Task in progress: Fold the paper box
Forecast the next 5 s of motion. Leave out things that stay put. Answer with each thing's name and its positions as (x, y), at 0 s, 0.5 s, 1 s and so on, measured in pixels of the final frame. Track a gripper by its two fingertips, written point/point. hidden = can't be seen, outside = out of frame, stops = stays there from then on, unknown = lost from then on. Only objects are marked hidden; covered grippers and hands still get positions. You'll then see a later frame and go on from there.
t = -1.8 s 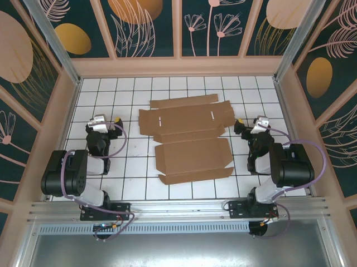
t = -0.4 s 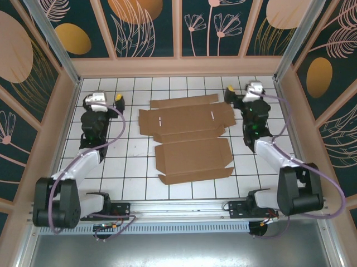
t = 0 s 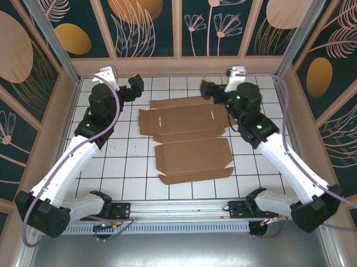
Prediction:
flat brown cardboard box: (189, 139) (189, 139) (189, 139) (184, 131) (181, 125) (181, 126) (178, 132) stops
robot's left gripper: (115, 81)/(137, 76) (157, 127)/(172, 125) (177, 143)/(177, 143) (165, 130)/(165, 130) (166, 119)/(166, 119) (161, 136)/(161, 136) (148, 130)/(148, 130) (168, 116)/(168, 116) (162, 129)/(162, 129) stops
robot's right gripper: (205, 80)/(226, 79) (212, 132)/(224, 134) (222, 150)/(222, 150) (200, 154)/(200, 154) (205, 115)/(205, 115) (208, 123)/(208, 123) (200, 145)/(200, 145) (215, 108)/(227, 113) (211, 117)/(220, 120) (209, 127)/(212, 129) (212, 129)/(213, 130)

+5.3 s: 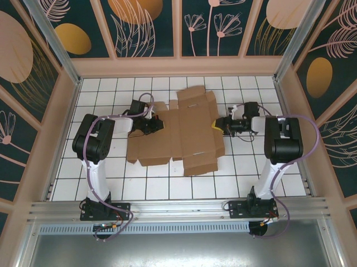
flat brown cardboard box: (178, 132) (184, 128) (189, 125) (190, 124) (189, 133) (185, 134) (181, 135) (180, 136) (187, 137) (188, 139) (185, 140)
robot's left gripper: (164, 128)/(164, 128) (165, 128)/(165, 128) (166, 132)/(166, 132) (160, 127)/(160, 127) (162, 138)/(163, 138) (164, 140)/(164, 140) (163, 131)/(165, 131) (161, 137)/(162, 137) (158, 140)/(159, 140) (157, 140)/(157, 140) (154, 139)/(155, 139)
robot's right gripper: (211, 126)/(213, 128) (208, 128)/(208, 129) (214, 118)/(214, 118) (209, 116)/(210, 116) (209, 120)/(209, 120) (193, 127)/(194, 126) (195, 119)/(198, 118) (197, 126)/(201, 126) (210, 127)/(217, 128) (215, 131)/(222, 133) (215, 133)/(222, 135)

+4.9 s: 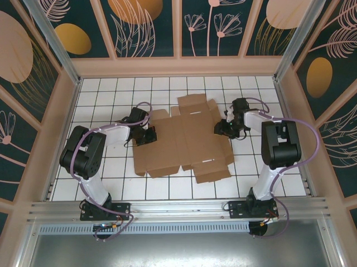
robot's left gripper: (155, 139)/(155, 139) (153, 140)/(153, 140) (153, 141)/(153, 141) (162, 151)/(163, 151) (170, 124)/(170, 124) (168, 139)/(168, 139) (169, 148)/(169, 148) (170, 151)/(170, 151) (189, 100)/(189, 100) (188, 107)/(188, 107) (189, 105)/(189, 105)
robot's right gripper: (216, 133)/(222, 136) (218, 134)/(219, 134) (214, 132)/(215, 131) (212, 114)/(222, 113) (216, 128)/(217, 128) (208, 136)/(208, 136) (199, 126)/(200, 126) (196, 126)/(197, 126) (206, 108)/(211, 109) (212, 98)/(218, 101) (213, 101)/(221, 105)

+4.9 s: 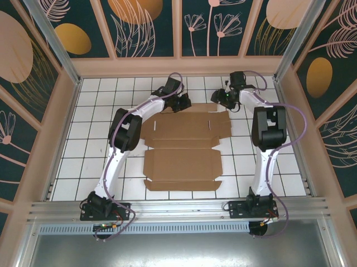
flat brown cardboard box: (182, 146) (182, 146) (181, 146) (181, 147) (180, 147) (180, 147) (181, 147) (180, 147) (184, 149) (186, 151) (185, 152)
robot's left gripper: (189, 105)/(189, 105) (190, 108)/(190, 108) (191, 110)/(191, 110) (191, 111)/(191, 111) (185, 113)/(185, 113) (182, 126)/(182, 126) (184, 128)/(184, 128) (184, 129)/(184, 129) (186, 129)/(186, 129) (191, 132)/(191, 132) (191, 133)/(191, 133)
robot's right gripper: (213, 100)/(221, 104) (209, 103)/(216, 107) (201, 105)/(207, 108) (197, 106)/(202, 108) (211, 102)/(220, 105) (222, 116)/(229, 121) (215, 122)/(217, 125) (214, 125)/(214, 126) (214, 124)/(214, 124) (214, 126)/(215, 126) (205, 130)/(209, 129)

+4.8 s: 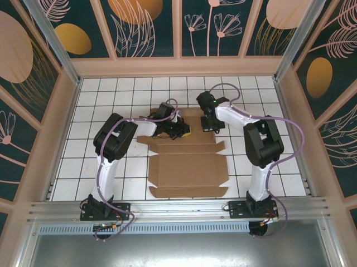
robot's left gripper: (191, 132)/(191, 132) (191, 132)/(191, 132) (189, 132)/(189, 132) (187, 131)/(187, 131) (186, 131)/(186, 131) (184, 131)/(184, 131) (186, 131)/(186, 131) (189, 131)/(189, 131) (170, 118)/(173, 116) (138, 114)/(151, 107) (146, 105)/(156, 99)
robot's right gripper: (211, 129)/(212, 129) (199, 131)/(206, 130) (213, 123)/(215, 123) (222, 127)/(223, 127) (222, 114)/(233, 112) (212, 136)/(223, 137) (209, 139)/(218, 140) (205, 135)/(214, 136) (193, 126)/(205, 124) (189, 127)/(201, 125) (191, 131)/(202, 129)

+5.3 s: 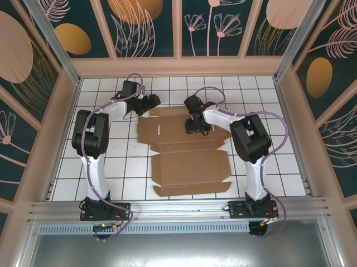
robot's left gripper: (149, 109)/(159, 103) (154, 114)/(162, 108) (164, 111)/(171, 106) (142, 112)/(150, 106) (140, 125)/(147, 121) (134, 121)/(143, 115) (141, 130)/(147, 126) (149, 130)/(150, 129) (152, 128)/(152, 128) (158, 124)/(159, 124) (160, 124)/(161, 124)

